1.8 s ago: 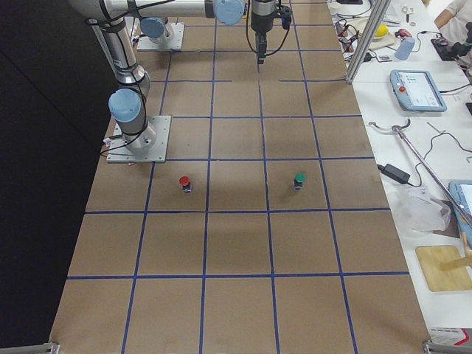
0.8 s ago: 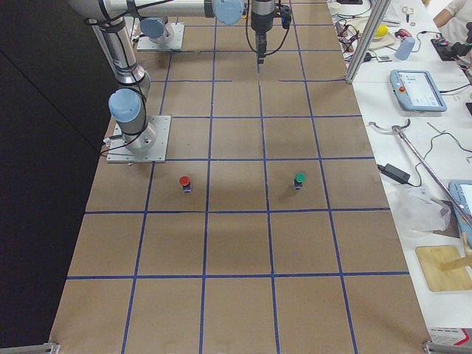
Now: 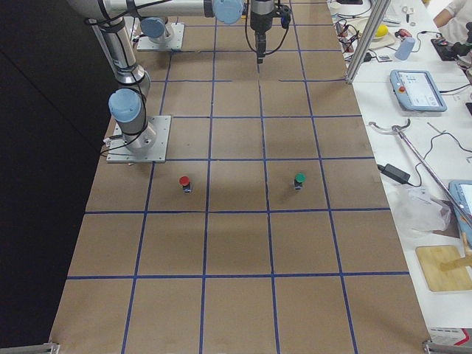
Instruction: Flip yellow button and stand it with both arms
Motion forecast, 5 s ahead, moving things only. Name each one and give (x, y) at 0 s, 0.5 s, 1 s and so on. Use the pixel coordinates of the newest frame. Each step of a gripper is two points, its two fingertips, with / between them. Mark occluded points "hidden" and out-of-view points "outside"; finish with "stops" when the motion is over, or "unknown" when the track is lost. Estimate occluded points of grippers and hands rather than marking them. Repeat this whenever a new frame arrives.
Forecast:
robot's left gripper: outside outside outside outside outside outside outside/(240, 5) (249, 3)/(240, 8) (247, 4)/(240, 8) (244, 7)/(240, 9) (245, 3)/(244, 4)

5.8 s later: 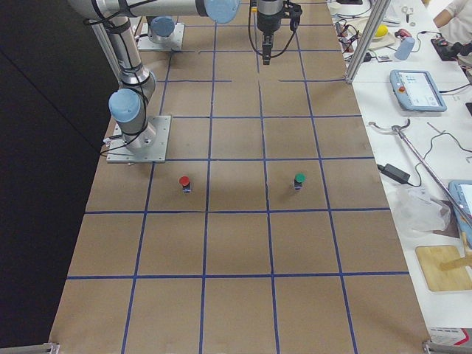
robot's left gripper: (253, 1)/outside outside outside outside outside (257, 0)/outside outside outside outside outside (249, 7)/outside
robot's right gripper: (268, 46)/(267, 64) (264, 39)/(255, 62) (271, 18)/(258, 41) (274, 5)/(260, 26) outside/(256, 8) outside/(258, 7) outside/(259, 7) outside/(262, 2) outside/(262, 2) (267, 2)/(263, 12) (266, 45)/(263, 56)

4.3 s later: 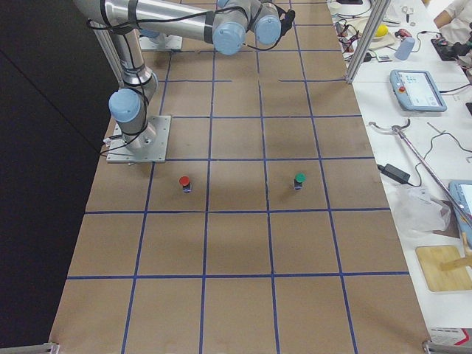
yellow push button: hidden hidden hidden (257, 121) (254, 145) (251, 170) (248, 177) (245, 178) stops
robot's left gripper: outside (246, 0)/outside (252, 11)/(261, 6) (250, 3)/(253, 9) outside outside outside outside stops
robot's right gripper: outside/(262, 4) (269, 26)/(265, 36) (261, 72)/(260, 81) (262, 116)/(264, 124) (254, 154)/(257, 162) (250, 170)/(253, 178) (248, 168)/(250, 177) (245, 169)/(248, 178) (245, 170)/(247, 179) (244, 166)/(248, 183) (249, 162)/(255, 183)

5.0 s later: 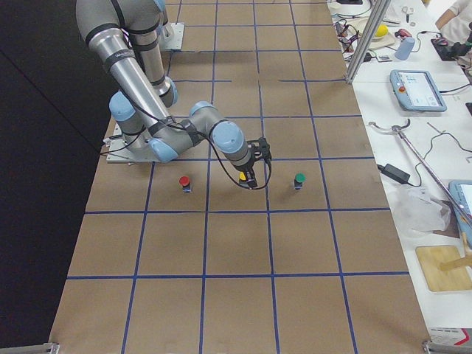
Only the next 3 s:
robot's right gripper: (249, 162)/(255, 183) (262, 143)/(271, 165) (264, 97)/(274, 118) (259, 57)/(268, 71) (258, 45)/(262, 58) stops

